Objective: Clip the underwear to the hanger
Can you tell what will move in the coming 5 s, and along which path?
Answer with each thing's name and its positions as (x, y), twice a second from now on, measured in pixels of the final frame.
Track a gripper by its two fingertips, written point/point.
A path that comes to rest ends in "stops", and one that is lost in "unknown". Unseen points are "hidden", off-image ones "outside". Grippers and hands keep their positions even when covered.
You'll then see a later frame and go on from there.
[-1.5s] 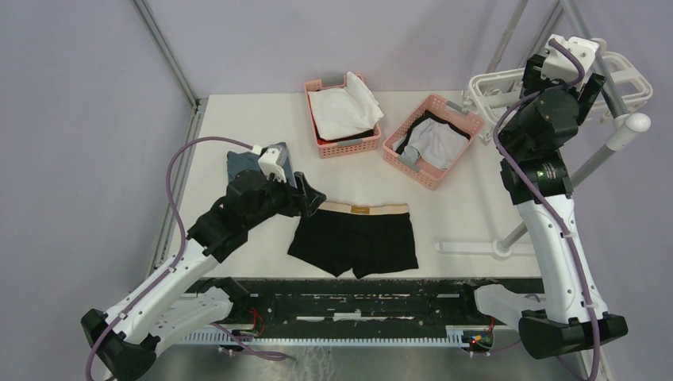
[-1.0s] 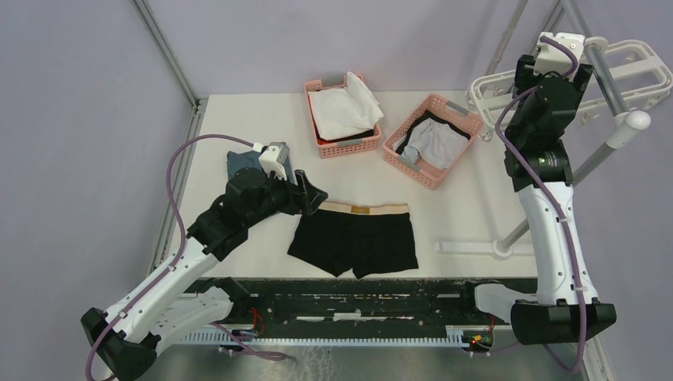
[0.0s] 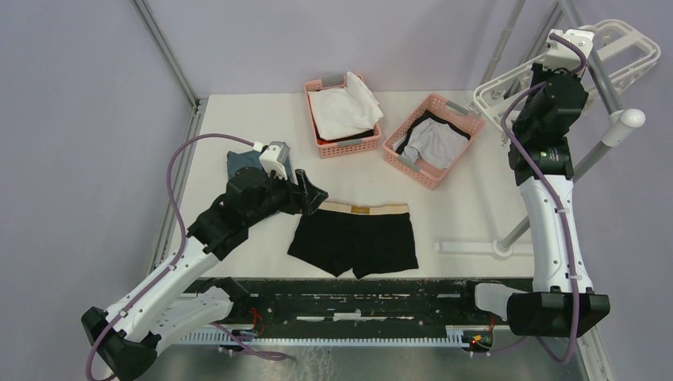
white clip hanger: (566, 73) (553, 69) (541, 66) (506, 74) (449, 104) (399, 144) (358, 160) (341, 163) (341, 165) (341, 174) (340, 179)
robot's left gripper: (306, 189)/(326, 193) (305, 189)/(326, 193) (304, 190)/(325, 194) (300, 189)/(321, 193) (296, 194)/(317, 198) (288, 191)/(311, 194) (265, 188)/(289, 190) (260, 194)/(285, 195) (259, 195)/(284, 196) stops
robot's right gripper: (569, 67)/(569, 67) (577, 54)/(577, 54) (554, 47)/(554, 47) (519, 56)/(519, 56) (454, 79)/(454, 79) (406, 127)/(406, 127) (362, 155)/(362, 155) (344, 154)/(344, 154) (343, 155)/(343, 155) (331, 157)/(347, 160) (332, 176)/(353, 172)

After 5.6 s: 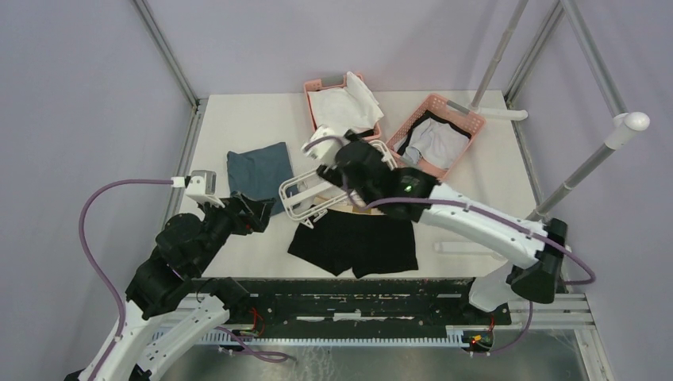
pink basket with grey clothes: (435, 141) (435, 141) (435, 141) (446, 152) (453, 157) (457, 157) (484, 152) (491, 150) stops
robot's left gripper: (248, 196)/(274, 196) (248, 196)/(273, 196) (253, 199)/(278, 200) (255, 201)/(280, 202) (258, 203)/(283, 204) (260, 204)/(285, 206) (272, 208)/(297, 210) (278, 208)/(302, 210) stops
robot's right gripper: (343, 166)/(360, 146) (420, 156)/(441, 162) (425, 157)/(442, 169) (465, 171)/(478, 188) (431, 138)/(450, 148) (412, 171)/(434, 175) (439, 140)/(463, 145) (365, 187)/(380, 179) (340, 163)/(350, 153) (338, 164)/(347, 153) (341, 118)/(356, 114)

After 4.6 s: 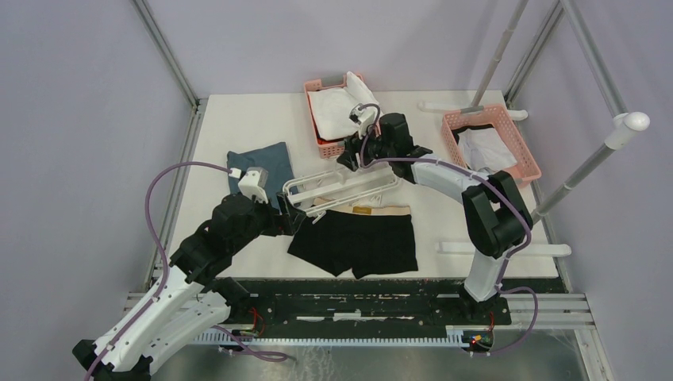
pink basket with white cloth: (343, 115) (343, 115) (346, 114) (363, 113) (382, 110) (393, 107) (388, 107) (374, 105) (359, 103) (343, 103) (332, 104)
white and grey clothes rack: (543, 130) (543, 130) (543, 130) (543, 130) (538, 129) (529, 126) stops
robot's left gripper: (280, 210)/(304, 212) (277, 210)/(302, 211) (256, 202)/(281, 202) (253, 206)/(278, 206) (252, 207)/(278, 206) (253, 207)/(278, 206) (253, 207)/(279, 207) (254, 207)/(279, 207) (254, 208)/(280, 207) (254, 208)/(280, 207) (260, 204)/(286, 204)
robot's right gripper: (339, 159)/(351, 148) (329, 107)/(344, 103) (278, 162)/(293, 158) (320, 147)/(336, 144) (369, 133)/(386, 130) (372, 129)/(391, 123) (429, 105)/(452, 110) (419, 116)/(439, 126) (404, 114)/(424, 120) (363, 114)/(384, 114) (368, 118)/(387, 114)

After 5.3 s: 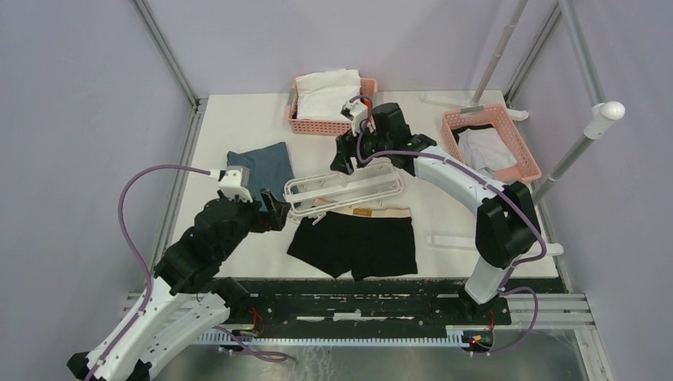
white clip hanger: (344, 189) (344, 189) (345, 187) (354, 176) (363, 165) (368, 164) (370, 164) stops
robot's left gripper: (262, 202)/(288, 203) (263, 202)/(290, 203) (263, 202)/(289, 203) (263, 202)/(289, 203) (263, 201)/(290, 203) (264, 202)/(290, 203) (263, 201)/(290, 202) (281, 200)/(306, 201) stops
robot's right gripper: (334, 165)/(348, 153) (343, 174)/(353, 165) (348, 165)/(348, 165) (357, 149)/(357, 149) (368, 142)/(368, 142) (368, 141)/(373, 139) (379, 126)/(394, 119) (376, 144)/(392, 137) (368, 133)/(380, 129) (364, 138)/(375, 133) (376, 139)/(376, 139)

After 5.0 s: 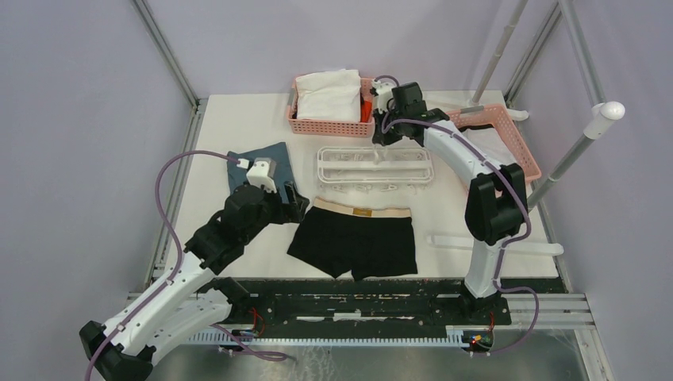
white clip hanger: (375, 166) (375, 126) (378, 140) (380, 157) (381, 164) (381, 164) (381, 167) (379, 170) (377, 172) (374, 173) (371, 173)
robot's left gripper: (282, 198)/(307, 199) (280, 199)/(305, 200) (278, 199)/(303, 201) (279, 206)/(303, 205) (291, 201)/(312, 203) (307, 192)/(325, 202) (306, 175)/(328, 178) (312, 182)/(330, 175) (322, 181)/(332, 175) stops
robot's right gripper: (376, 138)/(376, 138) (386, 98)/(386, 98) (387, 109)/(387, 109) (382, 133)/(382, 133) (382, 139)/(382, 139) (381, 133)/(381, 133) (378, 137)/(378, 137) (377, 140)/(377, 140) (374, 142)/(374, 142) (370, 144)/(377, 139) (364, 161)/(369, 147)

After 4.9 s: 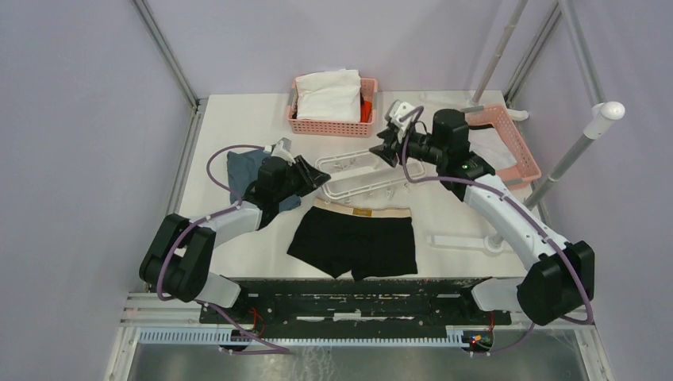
robot's left gripper: (325, 179)/(330, 176) (324, 179)/(329, 176) (324, 180)/(329, 177) (323, 180)/(329, 177) (314, 174)/(330, 168) (298, 193)/(314, 192) (314, 190)/(327, 206) (331, 190)/(338, 212) (340, 186)/(347, 209) (344, 184)/(350, 207) (347, 186)/(352, 208)
robot's right gripper: (370, 149)/(377, 136) (354, 202)/(350, 189) (342, 201)/(339, 189) (340, 201)/(337, 191) (340, 196)/(339, 192) (353, 188)/(351, 185) (357, 187)/(355, 183) (358, 188)/(356, 184) (356, 190)/(354, 187) stops

